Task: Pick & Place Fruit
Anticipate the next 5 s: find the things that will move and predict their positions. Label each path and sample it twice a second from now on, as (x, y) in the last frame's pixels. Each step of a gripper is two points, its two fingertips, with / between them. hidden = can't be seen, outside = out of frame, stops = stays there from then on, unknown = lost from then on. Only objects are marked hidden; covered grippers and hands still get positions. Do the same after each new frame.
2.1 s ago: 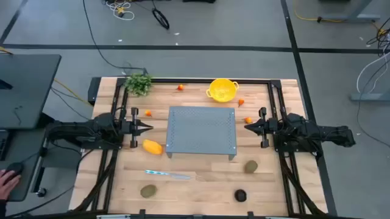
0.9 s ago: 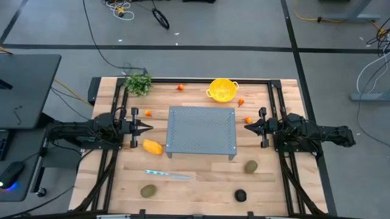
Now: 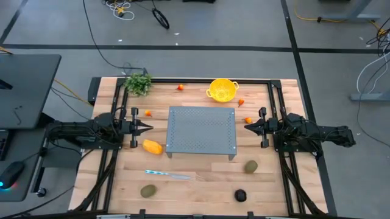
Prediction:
robot's left gripper: (153, 127)/(153, 128) (153, 127)/(153, 128) (152, 123)/(152, 124) (151, 121)/(151, 122) (150, 118)/(150, 119) (144, 109)/(144, 109) (139, 105)/(138, 105) (138, 105)/(138, 105) (132, 96)/(132, 96) stops
robot's right gripper: (245, 126)/(245, 126) (245, 126)/(245, 126) (246, 125)/(246, 125) (248, 119)/(248, 119) (249, 116)/(249, 116) (254, 104)/(254, 104) (251, 100)/(251, 100) (254, 96)/(254, 96) (264, 88)/(264, 88) (261, 93)/(261, 93) (257, 98)/(257, 98)

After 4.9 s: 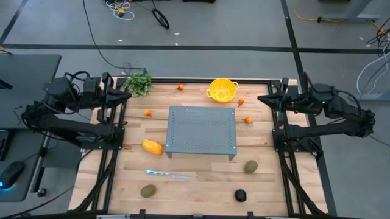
robot's right gripper: (257, 98)/(257, 98) (257, 103)/(257, 103) (255, 97)/(255, 97) (250, 89)/(250, 89) (244, 87)/(244, 87) (243, 86)/(243, 86) (242, 87)/(242, 87) (241, 89)/(241, 89) (241, 89)/(242, 89) (237, 91)/(243, 90) (232, 92)/(239, 93)

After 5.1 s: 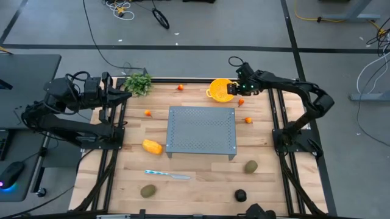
robot's right gripper: (231, 93)/(238, 93) (232, 90)/(238, 91) (234, 88)/(239, 89) (233, 89)/(239, 90) (232, 91)/(238, 91) (233, 91)/(237, 91) (234, 91)/(236, 91) (234, 91)/(236, 91) (234, 91)/(235, 91) (234, 90)/(234, 90) (234, 85)/(234, 85)

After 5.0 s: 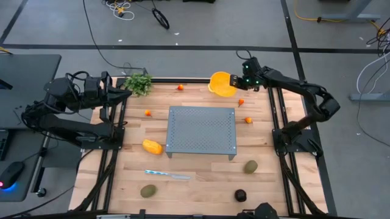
yellow colander: (223, 84) (221, 82) (214, 89) (208, 95) (208, 88) (207, 92) (205, 101) (202, 111) (201, 120) (205, 124) (206, 126)
robot's right gripper: (234, 86)/(234, 86) (232, 83)/(232, 83) (225, 93)/(225, 93) (216, 95)/(216, 95) (217, 87)/(217, 87) (217, 90)/(217, 90) (222, 85)/(222, 85) (215, 103)/(215, 102) (212, 114)/(212, 114) (215, 114)/(215, 114) (215, 116)/(215, 116)

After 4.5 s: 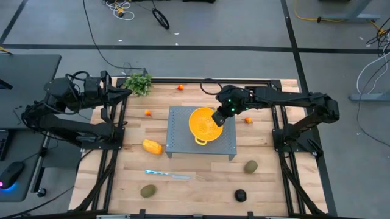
robot's right gripper: (215, 114)/(215, 114) (215, 116)/(215, 116) (215, 116)/(215, 116) (215, 117)/(215, 117) (215, 117)/(215, 116) (214, 118)/(216, 115) (213, 119)/(217, 115) (216, 116)/(220, 111) (219, 112)/(223, 107) (227, 105)/(231, 100) (241, 99)/(244, 95)

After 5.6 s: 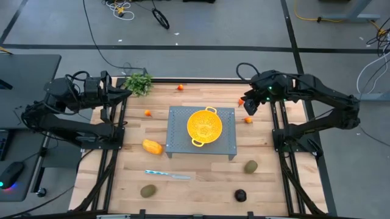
robot's left gripper: (133, 92)/(133, 93) (133, 92)/(133, 93) (133, 91)/(133, 92) (133, 90)/(133, 90) (133, 90)/(133, 90) (133, 89)/(133, 90) (133, 89)/(133, 90) (139, 87)/(139, 87) stops
robot's right gripper: (242, 97)/(245, 93) (246, 82)/(250, 79) (247, 81)/(251, 77) (244, 82)/(252, 74) (246, 98)/(252, 89) (248, 106)/(253, 98) (247, 105)/(252, 97) (247, 105)/(252, 97) (244, 104)/(249, 96) (245, 100)/(250, 92) (246, 100)/(248, 97)

